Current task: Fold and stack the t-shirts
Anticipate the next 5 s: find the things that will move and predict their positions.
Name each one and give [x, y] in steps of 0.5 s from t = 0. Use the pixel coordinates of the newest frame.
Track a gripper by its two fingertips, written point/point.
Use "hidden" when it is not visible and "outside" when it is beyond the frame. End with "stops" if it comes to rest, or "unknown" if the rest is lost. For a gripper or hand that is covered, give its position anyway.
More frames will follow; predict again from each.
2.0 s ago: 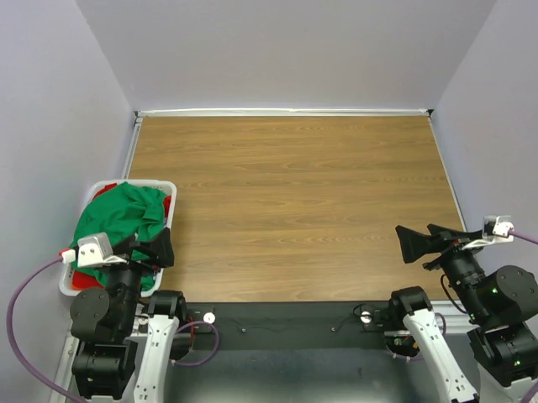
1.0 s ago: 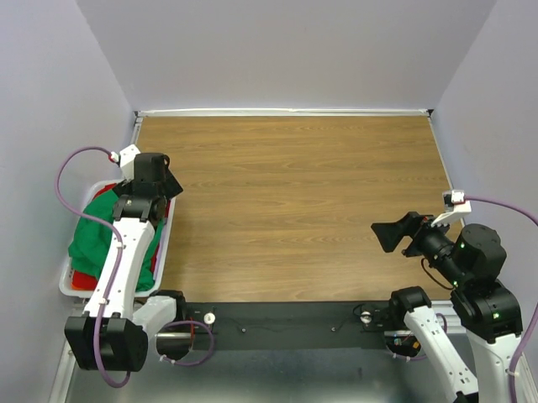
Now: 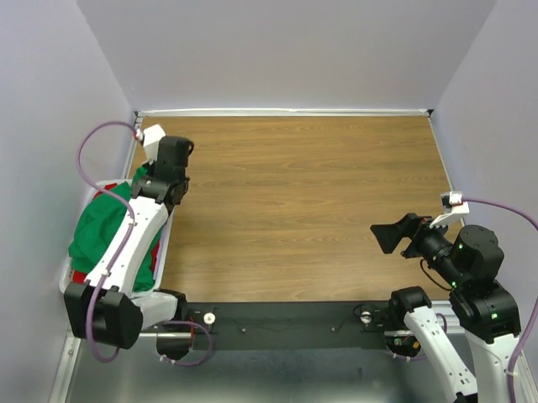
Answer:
green t-shirt: [119, 230] [244, 156] [263, 208] [277, 252] [277, 251] [277, 251] [279, 246] [286, 222] [287, 218] [287, 218] [284, 214]
robot's left gripper: [168, 176]/[168, 176] [308, 78]/[308, 78] [291, 98]/[291, 98] [229, 180]/[241, 178] [214, 175]/[235, 171] [218, 220]/[228, 216] [221, 227]/[230, 224] [227, 202]/[236, 199] [225, 210]/[240, 208] [230, 225]/[244, 224] [229, 226]/[243, 225]
robot's right gripper: [374, 224]/[398, 224] [380, 219]/[406, 219] [389, 210]/[417, 211] [357, 208]/[382, 213] [309, 239]/[332, 236] [277, 271]/[293, 260] [293, 268]/[307, 260] [303, 233]/[319, 229] [300, 252]/[316, 245] [298, 266]/[310, 260] [330, 216]/[330, 216]

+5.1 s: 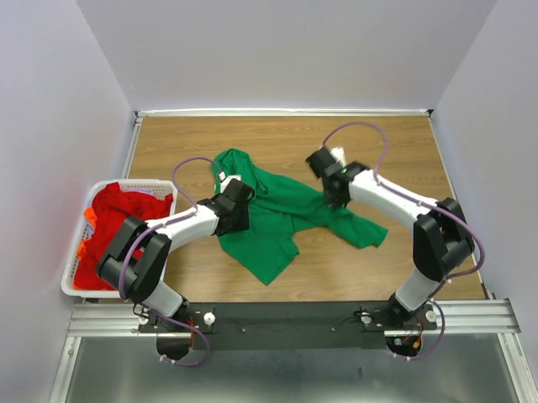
green t-shirt: [283, 213] [299, 203] [299, 207] [299, 207] [299, 207] [299, 206] [298, 204] [296, 200] [294, 202] [291, 207] [291, 207]
robot's left gripper: [229, 226]/[243, 225] [229, 226]/[243, 226] [225, 231]/[242, 231] [228, 211]/[245, 210] [229, 215]/[245, 214] [229, 216]/[245, 215] [229, 217]/[244, 217] [230, 219]/[245, 219] [229, 228]/[244, 227] [232, 200]/[249, 198] [246, 148]/[257, 147]
robot's right gripper: [340, 200]/[340, 200] [384, 148]/[384, 148] [377, 146]/[393, 148] [305, 177]/[320, 175] [299, 165]/[310, 165] [302, 167]/[303, 167] [298, 133]/[298, 133] [293, 116]/[293, 116] [265, 111]/[270, 107] [287, 117]/[304, 112] [340, 172]/[352, 174]

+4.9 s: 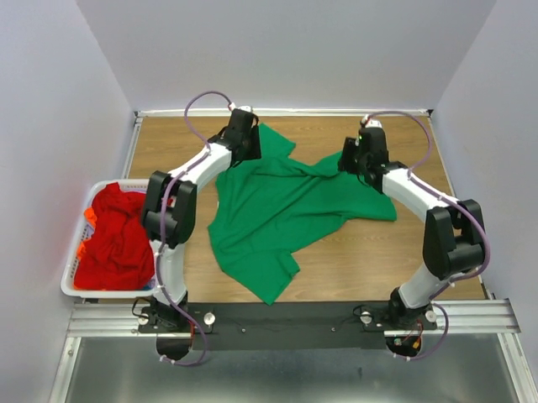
green t-shirt: [291, 207] [291, 207] [293, 212] [295, 215] [296, 216] [296, 216] [296, 216] [296, 216] [301, 210] [304, 207] [304, 207]
robot's left gripper: [244, 154]/[256, 153] [244, 147]/[254, 147] [240, 148]/[248, 147] [239, 148]/[248, 147] [233, 138]/[249, 135] [222, 173]/[243, 172] [215, 185]/[236, 184] [216, 185]/[236, 185] [216, 190]/[236, 190] [226, 165]/[245, 164] [245, 137]/[254, 137]
robot's right gripper: [339, 163]/[351, 165] [343, 190]/[354, 193] [350, 212]/[362, 217] [362, 226]/[376, 234] [370, 187]/[383, 196] [380, 176]/[387, 184] [380, 176]/[383, 181] [383, 165]/[383, 165] [379, 137]/[379, 137] [379, 136]/[387, 144] [370, 166]/[378, 173]

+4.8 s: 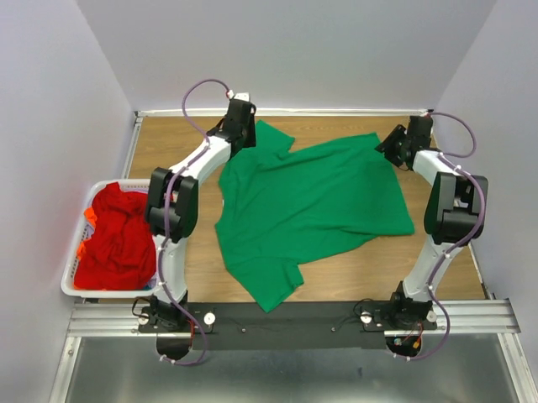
green t-shirt: [304, 207] [304, 207] [304, 206] [308, 205] [311, 205] [311, 205] [311, 205] [311, 204] [312, 203] [314, 198] [314, 198]
robot's left gripper: [239, 139]/[250, 139] [245, 146]/[253, 145] [245, 148]/[252, 147] [243, 147]/[249, 146] [239, 146]/[251, 142] [227, 139]/[247, 136] [227, 194]/[248, 197] [233, 190]/[253, 194] [235, 189]/[255, 194] [237, 191]/[256, 197] [238, 193]/[258, 199]
robot's right gripper: [376, 150]/[384, 157] [368, 171]/[376, 179] [368, 176]/[376, 184] [380, 178]/[387, 187] [390, 179]/[399, 189] [399, 188]/[412, 202] [399, 221]/[412, 238] [399, 231]/[407, 242] [407, 211]/[407, 211] [388, 176]/[389, 176] [398, 169]/[405, 175]

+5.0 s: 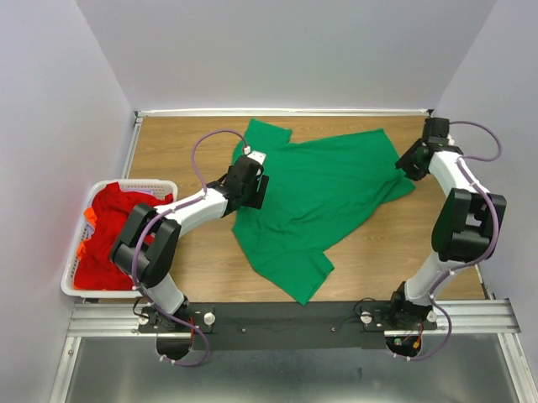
robot's left gripper: [238, 193]/[258, 199] [240, 193]/[259, 200] [241, 195]/[260, 201] [241, 195]/[260, 201] [239, 200]/[258, 206] [236, 204]/[255, 209] [234, 198]/[254, 204] [227, 194]/[248, 198] [227, 189]/[248, 192] [227, 190]/[248, 191] [217, 189]/[239, 188]
robot's right gripper: [398, 169]/[405, 175] [401, 179]/[405, 182] [395, 177]/[400, 182] [391, 175]/[395, 179] [398, 174]/[398, 174] [410, 197]/[410, 197] [428, 223]/[428, 223] [433, 225]/[438, 231] [388, 214]/[403, 223] [320, 237]/[334, 234] [283, 257]/[294, 250]

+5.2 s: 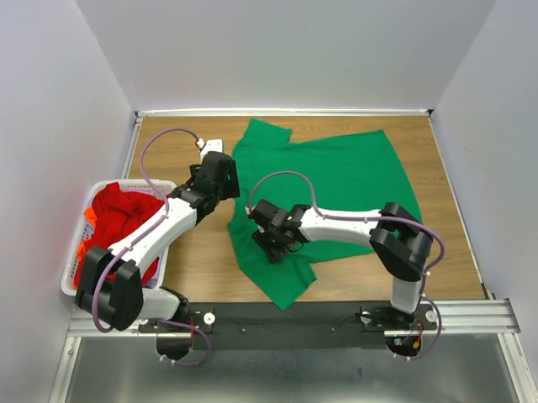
green t-shirt: [316, 207] [308, 210] [308, 210] [308, 210] [309, 209] [312, 201] [314, 193] stops
robot's left gripper: [211, 188]/[233, 186] [206, 187]/[228, 185] [211, 191]/[233, 190] [225, 192]/[246, 191] [233, 180]/[253, 179] [231, 168]/[250, 166] [227, 152]/[246, 150] [212, 198]/[233, 195] [229, 240]/[240, 238] [231, 246]/[241, 244] [237, 245]/[237, 245]
robot's right gripper: [270, 261]/[280, 253] [253, 263]/[264, 254] [291, 215]/[307, 211] [352, 188]/[370, 192] [360, 179]/[376, 185] [364, 165]/[379, 170] [363, 155]/[381, 161] [383, 173]/[402, 181] [387, 190]/[407, 200] [387, 194]/[406, 204] [394, 202]/[413, 213]

